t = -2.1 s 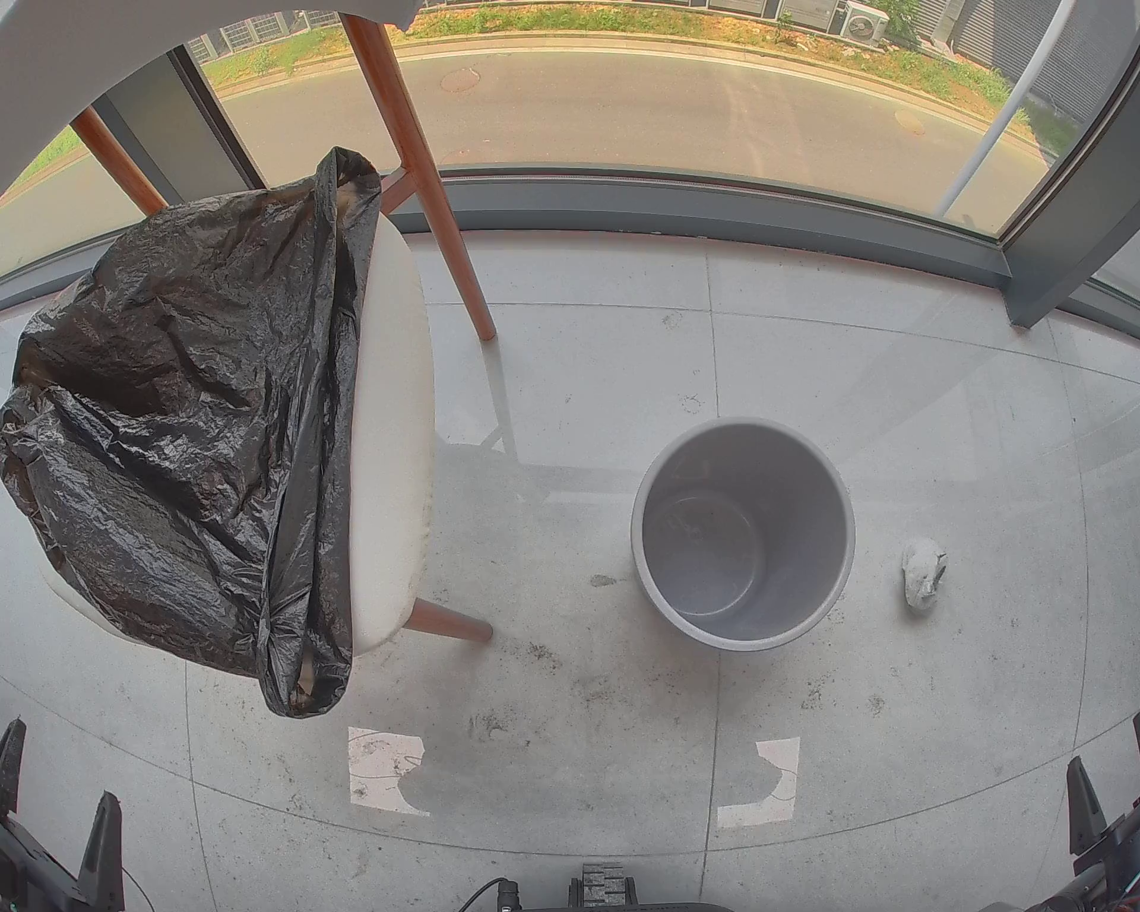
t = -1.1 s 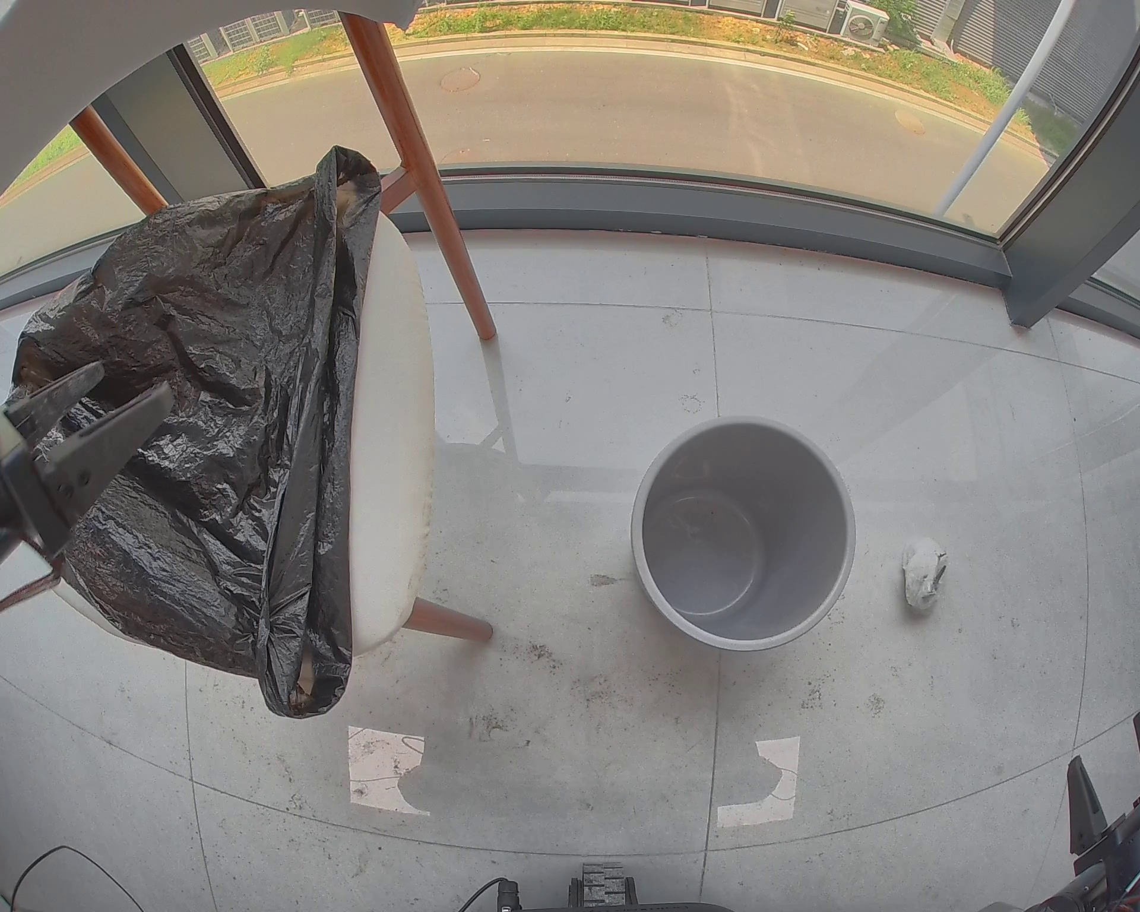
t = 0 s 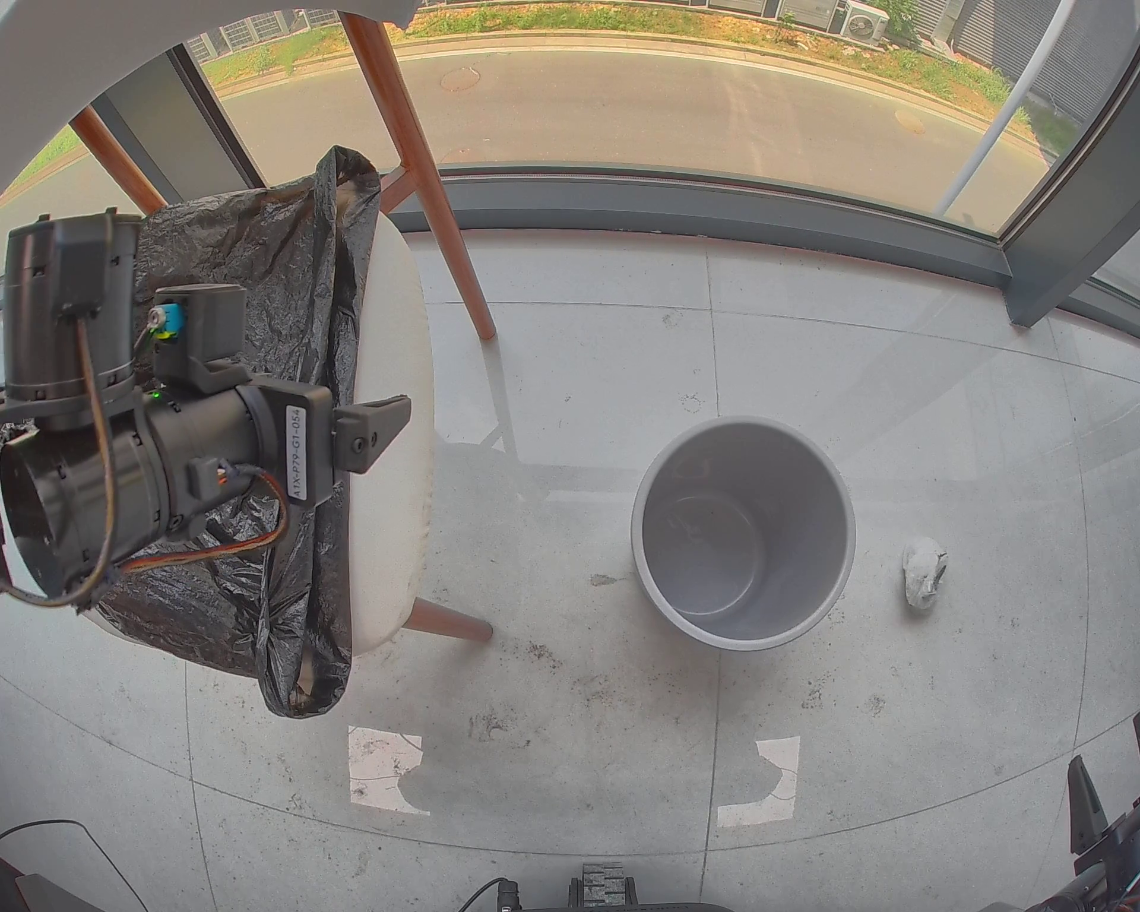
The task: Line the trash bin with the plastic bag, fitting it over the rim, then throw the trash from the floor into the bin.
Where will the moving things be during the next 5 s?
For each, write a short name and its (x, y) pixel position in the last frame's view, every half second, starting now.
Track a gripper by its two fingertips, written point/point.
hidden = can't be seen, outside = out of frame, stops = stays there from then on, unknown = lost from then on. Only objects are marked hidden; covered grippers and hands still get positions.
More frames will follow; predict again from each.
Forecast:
black plastic bag: (207, 424) (211, 421) (215, 418) (195, 425) (157, 438) (153, 468) (168, 490) (210, 481) (265, 458) (356, 482) (429, 515)
crumpled white trash wad: (923, 575) (923, 575) (923, 575) (923, 575) (923, 575) (923, 575) (919, 576) (893, 578) (838, 584) (797, 591) (789, 595)
robot's left gripper: (273, 386)/(402, 409) (279, 371)/(400, 389) (327, 378)/(362, 382) (328, 378)/(338, 379) (237, 399)/(243, 398) (240, 383)/(243, 379) (220, 355)/(219, 349) (223, 411)/(217, 402) (206, 440)/(195, 431) (290, 447)/(282, 439) (326, 474)/(323, 468)

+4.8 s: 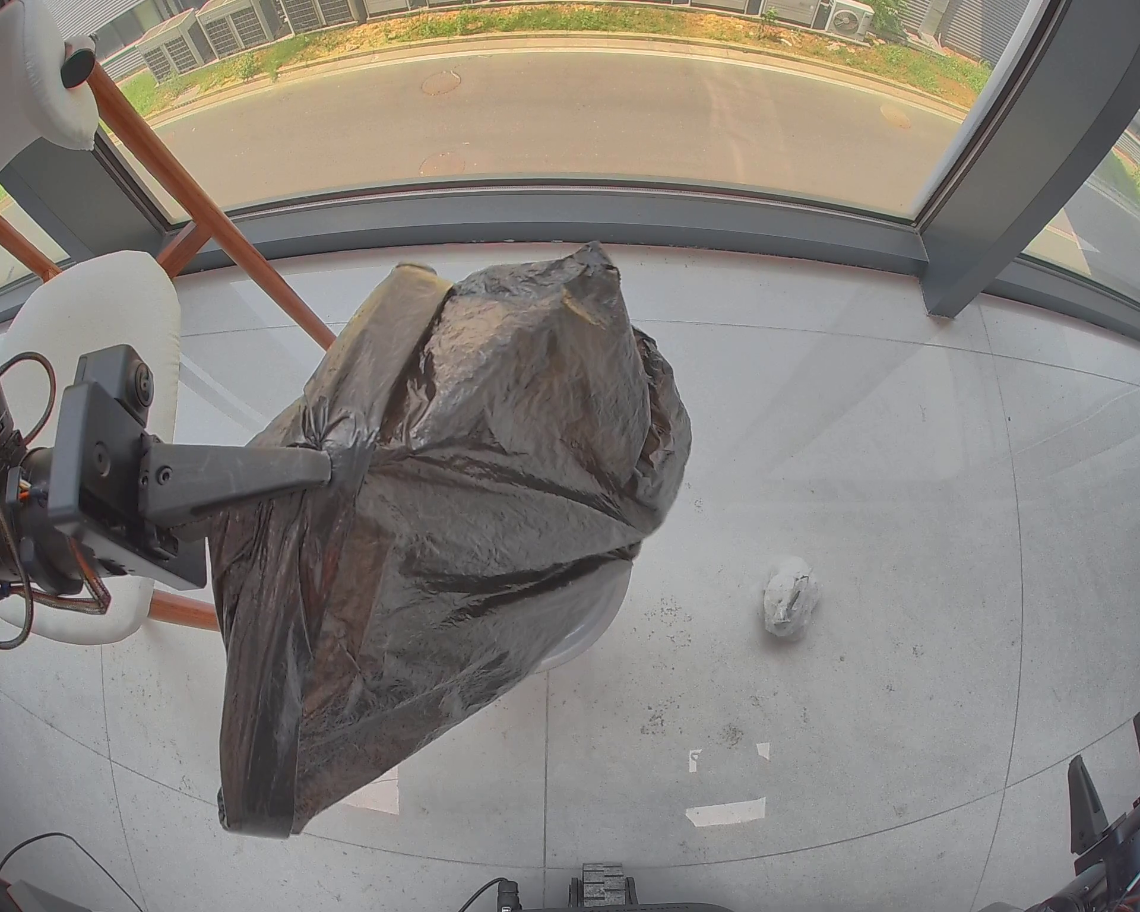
black plastic bag: (436, 511) (419, 522) (406, 534) (426, 551) (445, 567) (461, 570) (469, 564) (467, 556) (473, 558) (482, 560) (487, 561)
robot's left gripper: (325, 468)/(322, 462) (319, 470)/(317, 465) (325, 542)/(323, 539) (328, 540)/(327, 536) (406, 500)/(409, 498) (490, 555)/(494, 560) (493, 541)/(494, 548) (486, 547)/(486, 555) (503, 575)/(502, 582) (520, 594)/(519, 601) (524, 597)/(523, 604)
robot's right gripper: (1076, 758)/(1136, 720) (1076, 758)/(1135, 720) (1076, 758)/(1135, 720) (1076, 758)/(1135, 720) (1076, 759)/(1135, 720) (1076, 758)/(1135, 720) (1094, 743)/outside (1117, 612)/outside (883, 504)/(941, 532) (621, 538)/(721, 567) (579, 527)/(680, 556)

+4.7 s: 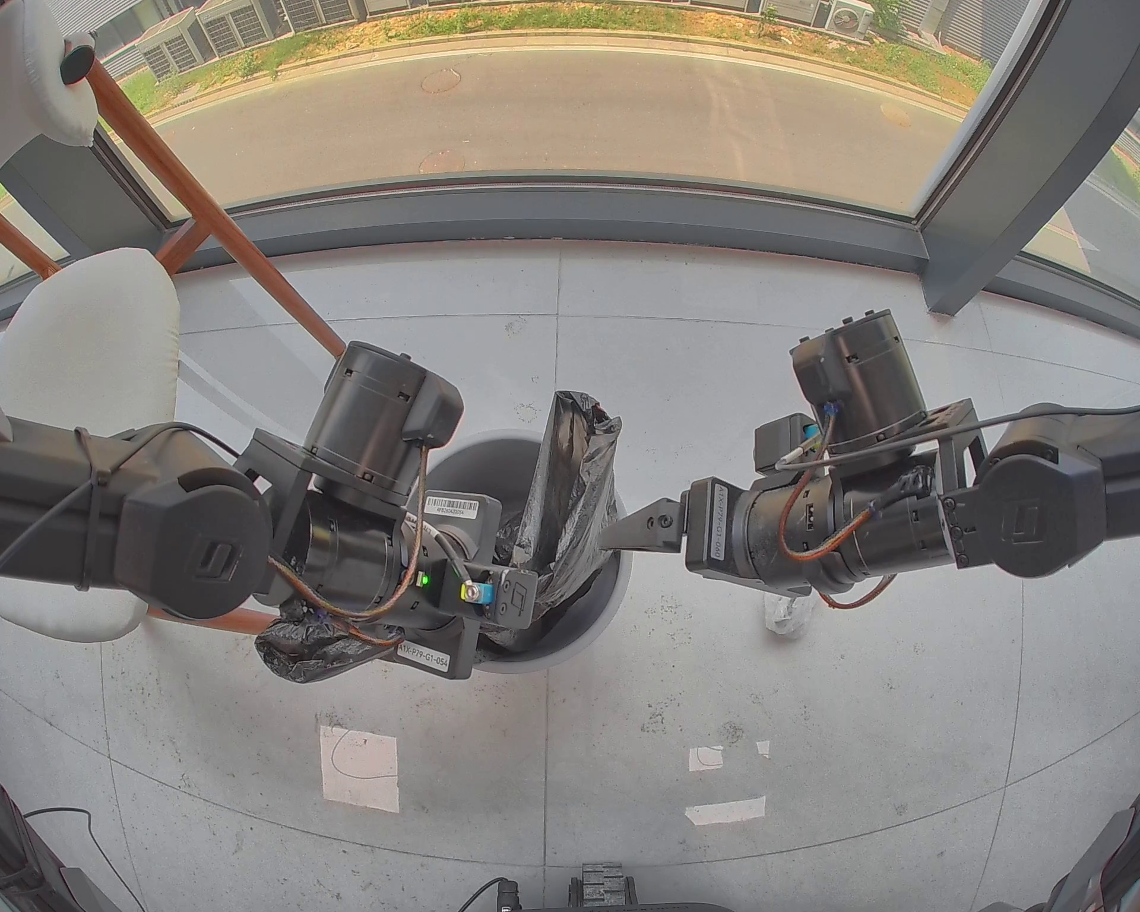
black plastic bag: (484, 561) (489, 560) (493, 559) (508, 561) (523, 574) (538, 582) (549, 586) (552, 586) (555, 585) (543, 550) (533, 527)
robot's left gripper: (521, 595)/(520, 602) (523, 603)/(522, 611) (524, 592)/(523, 600) (526, 589)/(526, 597) (545, 554)/(549, 623) (537, 514)/(557, 635) (568, 556)/(606, 667) (578, 574)/(612, 666) (577, 592)/(580, 598) (525, 536)/(528, 542) (431, 443)/(434, 448)
robot's right gripper: (604, 546)/(705, 573) (569, 512)/(669, 541) (581, 526)/(661, 547) (613, 534)/(617, 535) (638, 521)/(642, 522) (640, 523)/(644, 524) (651, 540)/(655, 541) (653, 539)/(658, 539) (664, 540)/(668, 541) (658, 495)/(662, 495) (654, 465)/(658, 465)

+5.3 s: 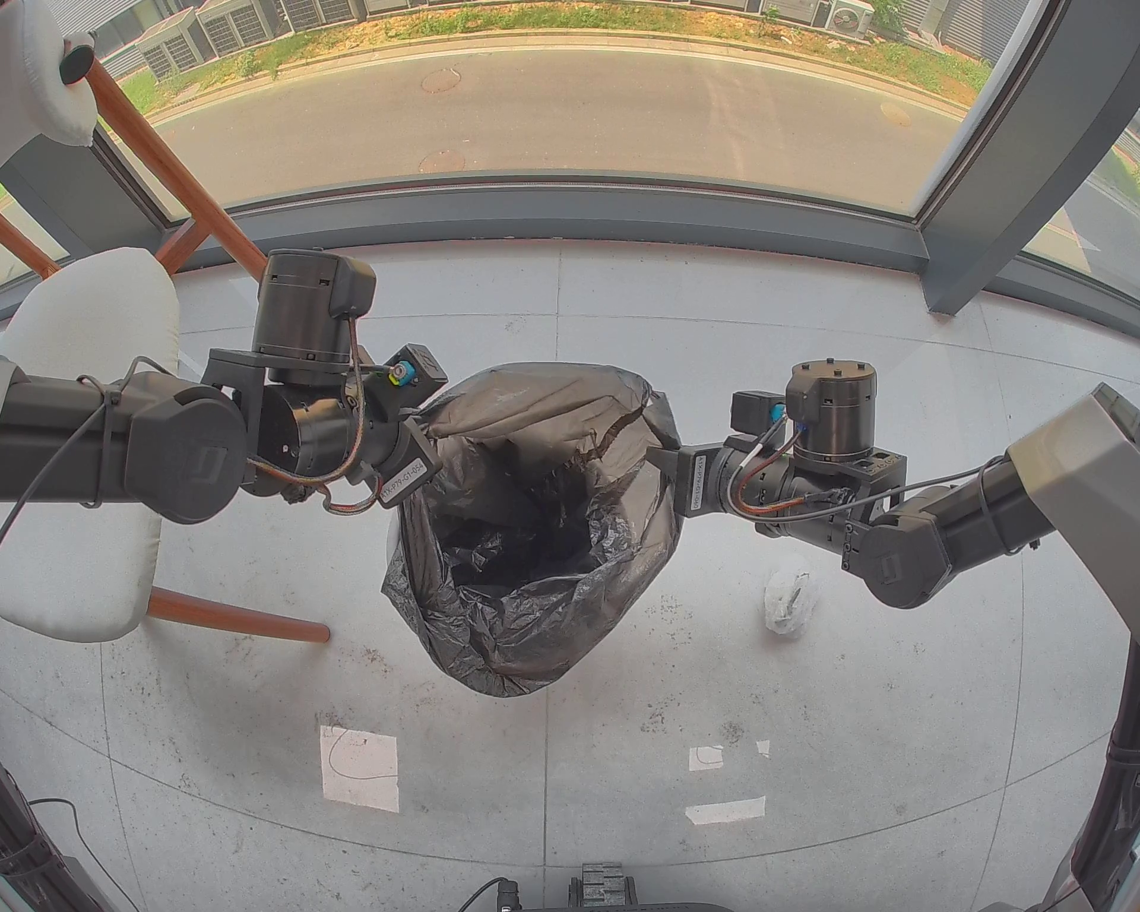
black plastic bag: (529, 520) (520, 550) (518, 552) (518, 552) (518, 552) (517, 552) (510, 549) (498, 547) (503, 554) (511, 559) (511, 559)
robot's left gripper: (418, 419)/(422, 424) (392, 409)/(396, 414) (411, 481)/(415, 485) (395, 560)/(497, 600) (382, 570)/(481, 605) (418, 560)/(500, 586) (440, 563)/(444, 564) (370, 546)/(374, 547) (320, 524)/(399, 547) (335, 397)/(446, 411) (315, 350)/(441, 353)
robot's right gripper: (648, 456)/(666, 454) (638, 454)/(715, 443) (691, 460)/(766, 448) (703, 490)/(777, 474) (703, 483)/(777, 466) (706, 432)/(780, 419) (719, 438)/(792, 423) (713, 440)/(787, 424) (733, 431)/(805, 419) (841, 475)/(901, 473) (823, 552)/(879, 545)

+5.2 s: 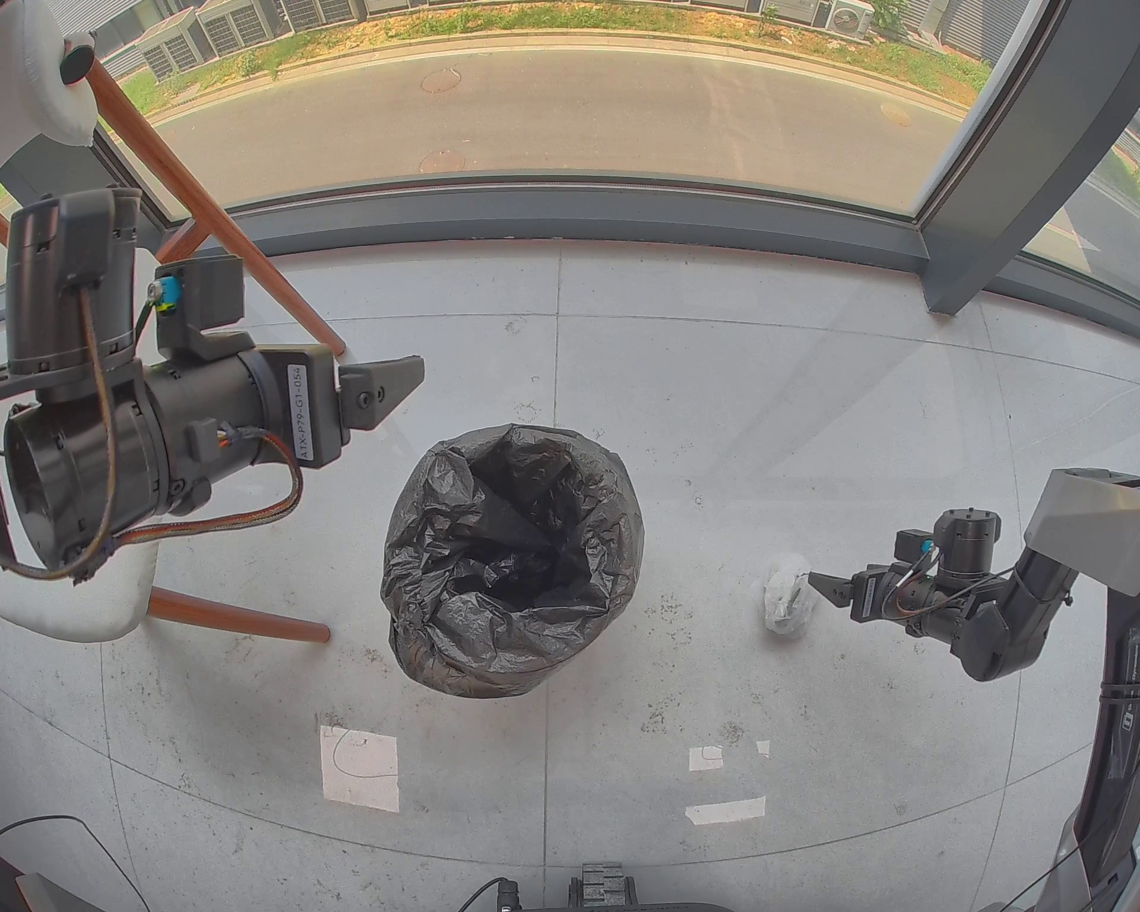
crumpled white trash wad: (789, 595) (789, 595) (789, 595) (812, 597) (860, 533) (693, 497) (574, 397) (509, 569) (527, 570) stops
robot's left gripper: (289, 366)/(416, 370) (233, 358)/(361, 354) (224, 362)/(351, 360) (222, 364)/(350, 362) (211, 357)/(338, 351) (199, 349)/(326, 347) (197, 358)/(324, 359) (144, 354)/(262, 344) outside/(55, 474) outside/(64, 744) (34, 762)/(108, 785)
robot's right gripper: (811, 579)/(867, 573) (782, 557)/(839, 552) (770, 573)/(819, 563) (810, 571)/(815, 570) (850, 485)/(856, 487) (664, 422)/(671, 424) (533, 259)/(576, 284) (652, 201)/(708, 265) (927, 350)/(953, 390) (1011, 692)/(1054, 650) (1051, 768)/(1107, 719)

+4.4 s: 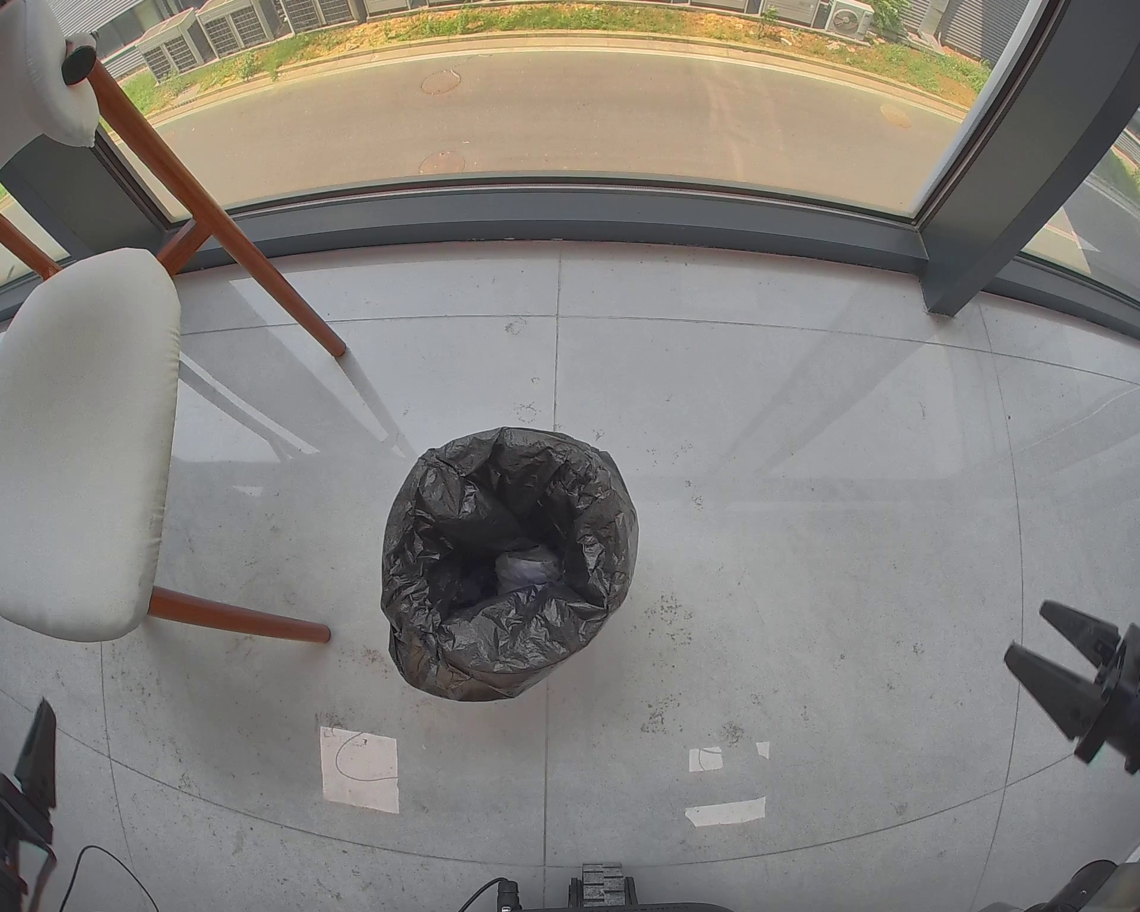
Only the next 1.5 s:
robot's left gripper: outside/(49, 704) (29, 760)/(103, 781) (50, 763)/(129, 801) (57, 767)/(140, 811)
robot's right gripper: (1008, 649)/(1043, 610) (1030, 782)/(1085, 725) (1072, 760)/(1132, 720) (1071, 764)/(1132, 721)

